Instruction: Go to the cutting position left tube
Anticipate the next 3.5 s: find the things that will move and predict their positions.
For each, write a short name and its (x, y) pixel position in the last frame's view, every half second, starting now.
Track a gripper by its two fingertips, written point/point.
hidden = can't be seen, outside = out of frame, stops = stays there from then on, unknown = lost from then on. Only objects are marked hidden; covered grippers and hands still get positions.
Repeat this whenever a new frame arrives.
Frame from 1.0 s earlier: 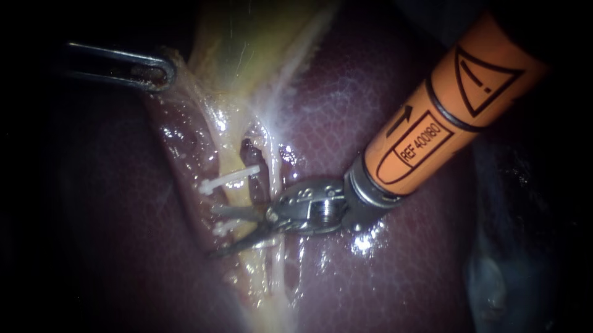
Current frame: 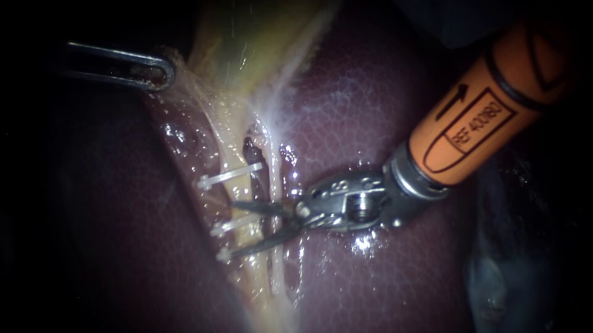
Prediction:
yellowish tube with white clips: (241, 203) (241, 203) (241, 203) (240, 203) (233, 203) (227, 203) stops
right gripper: (231, 203)/(225, 258) (253, 197)/(258, 246) (259, 188)/(262, 232) (251, 189)/(257, 226) (226, 193)/(228, 231) (193, 195)/(201, 230) (172, 196)/(187, 230) (168, 199)/(183, 233)

